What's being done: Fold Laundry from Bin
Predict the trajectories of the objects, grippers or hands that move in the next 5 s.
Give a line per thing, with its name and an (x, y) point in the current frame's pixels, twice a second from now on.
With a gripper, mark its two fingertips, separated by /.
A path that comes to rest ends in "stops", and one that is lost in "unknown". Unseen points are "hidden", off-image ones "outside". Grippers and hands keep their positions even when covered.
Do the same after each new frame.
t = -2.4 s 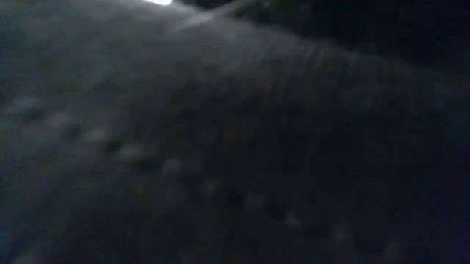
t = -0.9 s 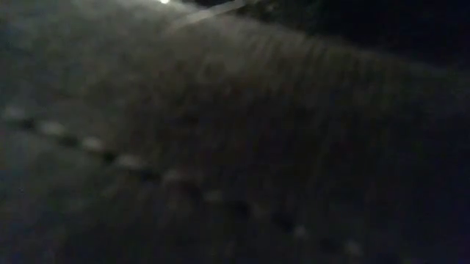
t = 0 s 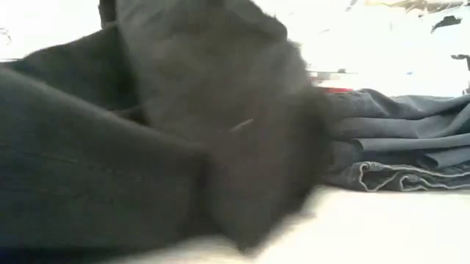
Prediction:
black garment: (147, 128) (63, 125) (59, 121) (60, 121) (62, 120) (67, 116) (96, 110) (161, 102) (226, 93) (226, 111) (213, 131)
robot's right gripper: outside outside/(189, 6) outside/(120, 1) (90, 54)/(120, 91) (79, 46)/(106, 84) outside/(29, 3) outside outside outside (365, 19)/(365, 19) (358, 62)/(357, 62)

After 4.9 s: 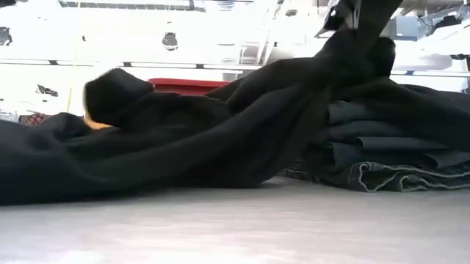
black garment: (213, 131) (213, 134) (213, 134) (213, 136) (213, 136) (213, 136) (213, 136) (214, 136) (201, 124) (190, 112) (187, 106)
robot's left gripper: outside outside outside outside (57, 128)/(44, 121) (130, 129)/(127, 130) (159, 159)/(164, 162) (152, 166)/(152, 166) (140, 32)/(140, 32) outside outside
robot's right gripper: (361, 51)/(360, 51) (306, 79)/(306, 80) (297, 77)/(297, 77) (297, 77)/(297, 77) (295, 75)/(295, 75) (293, 73)/(293, 73) (292, 72)/(292, 73) (294, 69)/(294, 69) (293, 70)/(293, 70) (292, 77)/(293, 77) (296, 64)/(296, 64)

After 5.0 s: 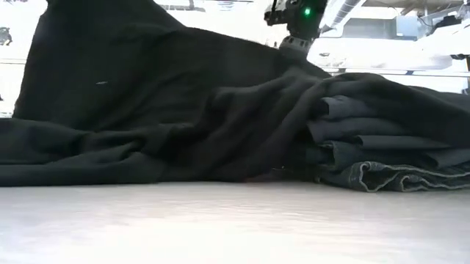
black garment: (187, 106) (198, 91) (209, 84) (220, 95) (222, 103) (222, 101) (228, 95) (230, 110) (213, 132) (230, 141) (247, 149)
robot's left gripper: outside outside outside outside outside outside outside outside outside (121, 28)/(121, 28) (64, 51)/(64, 51)
robot's right gripper: (296, 64)/(296, 64) (302, 7)/(303, 7) outside outside outside outside outside outside (284, 47)/(284, 47) (313, 56)/(313, 56) (328, 61)/(328, 63)

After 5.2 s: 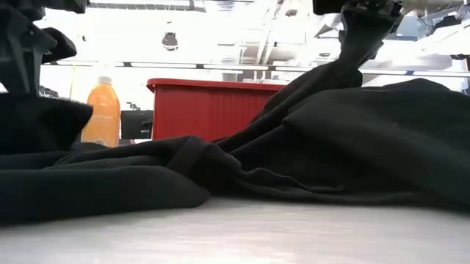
black garment: (253, 153) (261, 154) (261, 154) (259, 154) (255, 153) (241, 145) (225, 138) (229, 145) (219, 136) (208, 126) (197, 114)
robot's left gripper: (46, 81)/(41, 79) (44, 83)/(16, 71) outside outside outside outside outside outside outside outside outside
robot's right gripper: (339, 72)/(338, 77) (414, 67)/(403, 85) outside outside outside outside outside outside outside outside outside

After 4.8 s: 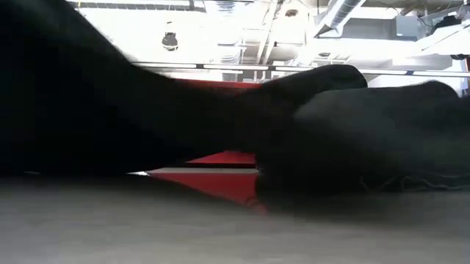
black garment: (202, 121) (191, 104) (179, 87) (177, 79) (190, 83) (198, 87) (196, 101) (187, 112) (187, 132) (187, 131) (187, 143)
robot's right gripper: outside outside outside outside outside outside outside (340, 50)/(340, 50) (345, 68)/(345, 68) (342, 80)/(342, 80) (340, 96)/(342, 94)

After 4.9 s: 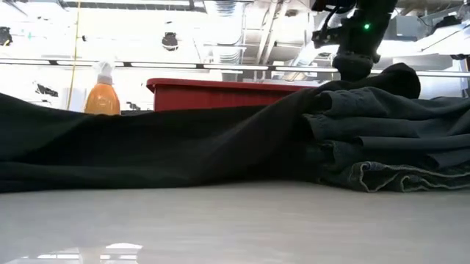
robot's right gripper: (342, 99)/(343, 97) (335, 68)/(340, 71) (345, 81)/(349, 83) (374, 95)/(375, 95) (381, 82)/(381, 81) (396, 67)/(399, 68) (387, 78)/(387, 78) (428, 86)/(428, 86) (375, 51)/(376, 51) (415, 83)/(415, 83) (409, 91)/(409, 91)

